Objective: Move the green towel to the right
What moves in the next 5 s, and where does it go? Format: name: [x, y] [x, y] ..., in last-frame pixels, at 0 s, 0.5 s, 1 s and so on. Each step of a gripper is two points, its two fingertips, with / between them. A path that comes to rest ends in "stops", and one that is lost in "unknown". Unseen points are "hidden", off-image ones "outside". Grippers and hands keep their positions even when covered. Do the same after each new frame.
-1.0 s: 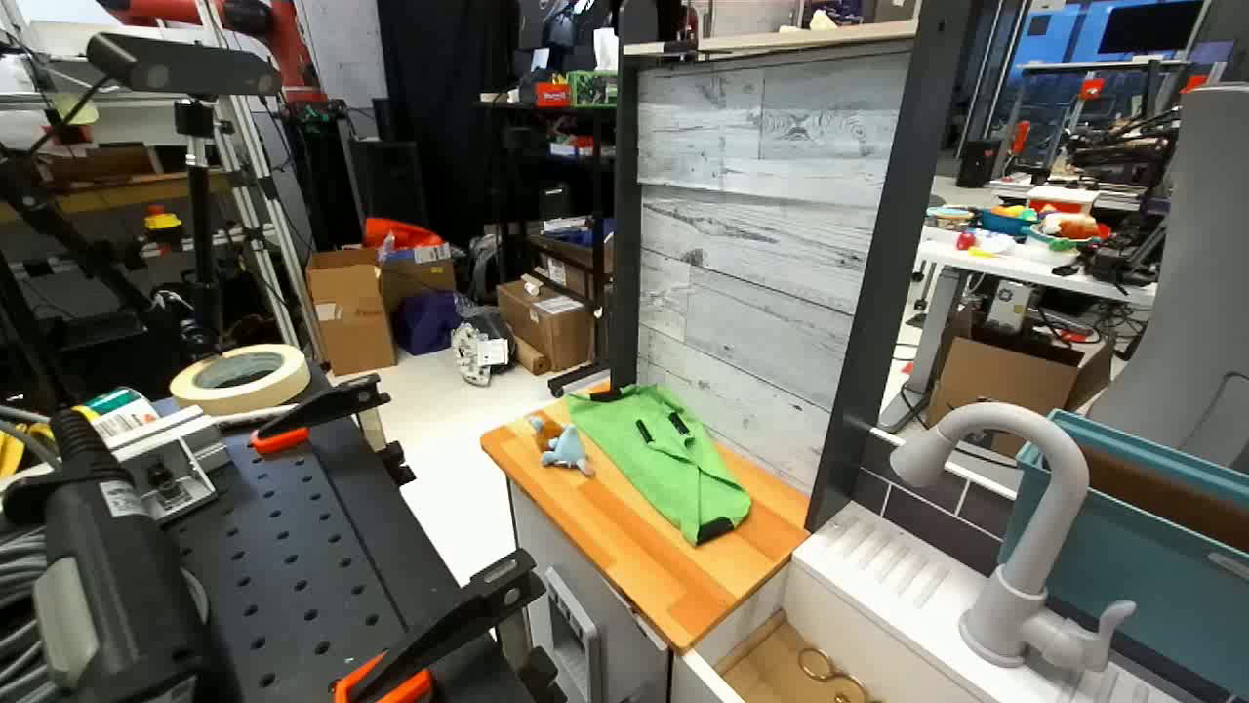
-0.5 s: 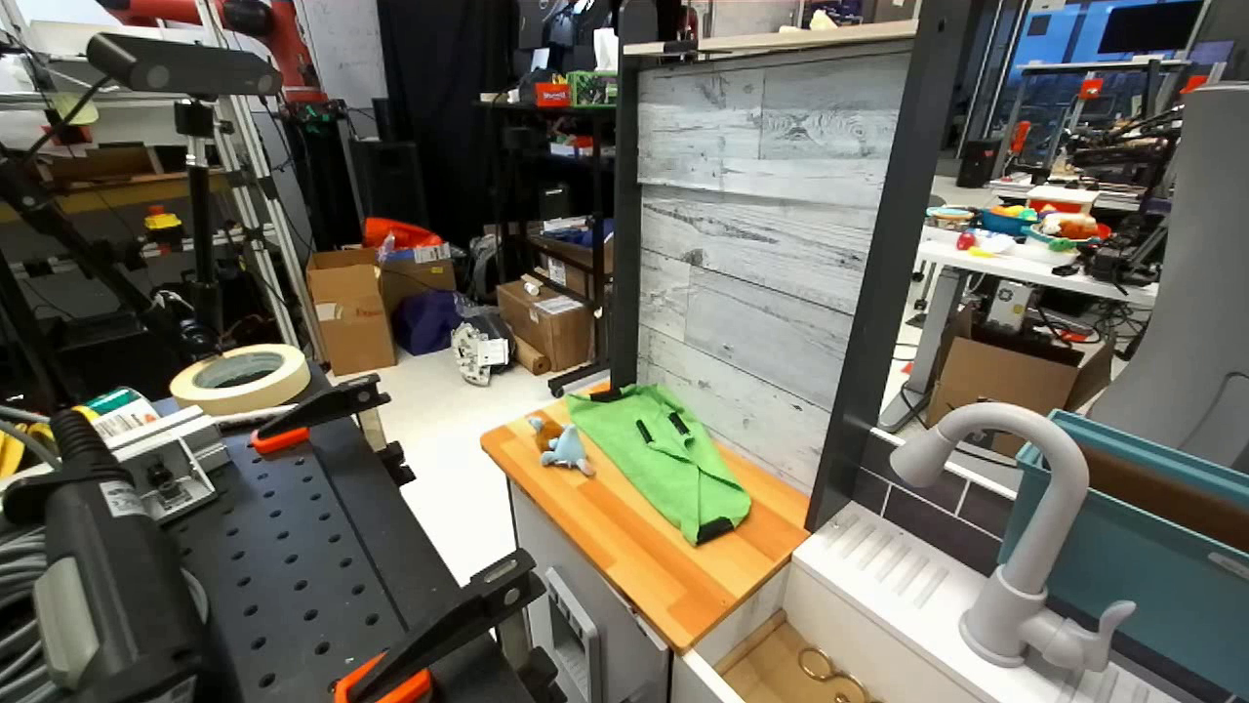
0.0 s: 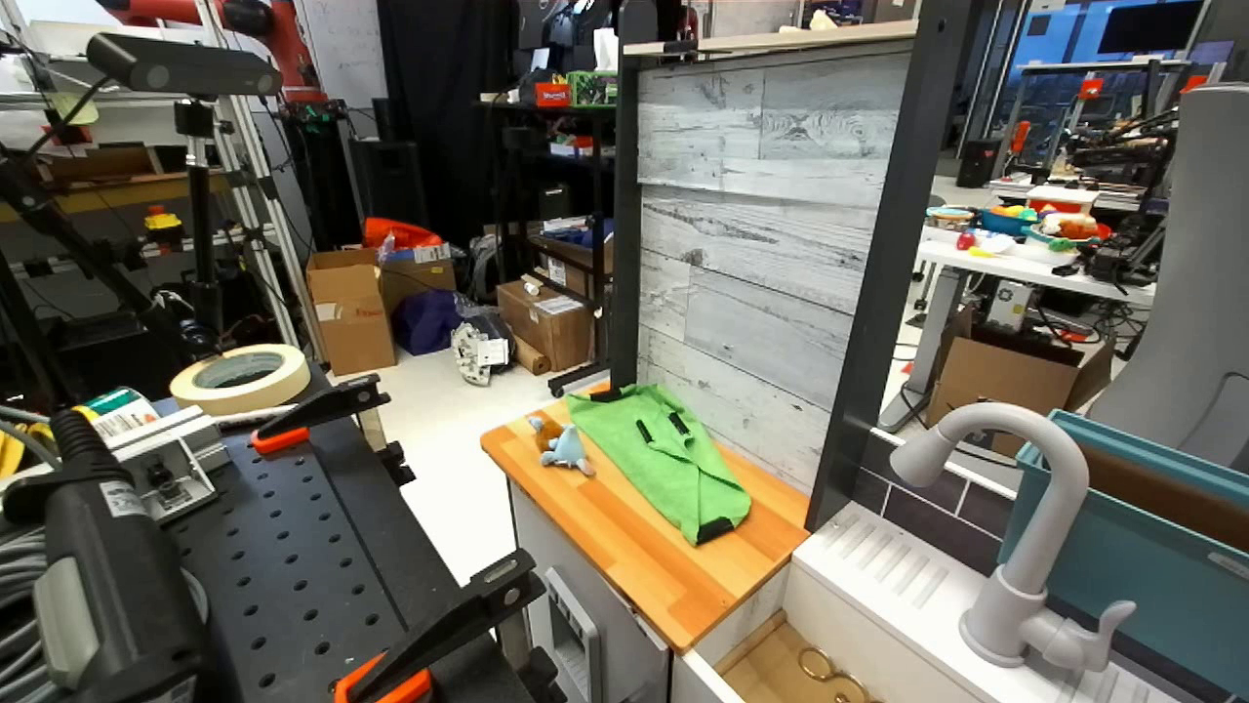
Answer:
green towel: [663, 459] [663, 459] [663, 459] [663, 459] [663, 459] [663, 459] [663, 459] [674, 468] [690, 482] [721, 519] [728, 557]
gripper: outside outside outside [612, 167]/[588, 132] [676, 378]/[652, 336] [703, 458]/[677, 418] [679, 441]/[654, 408] [674, 463]/[647, 430] [691, 490]/[662, 456] [731, 531]/[697, 495] [743, 577]/[701, 538]

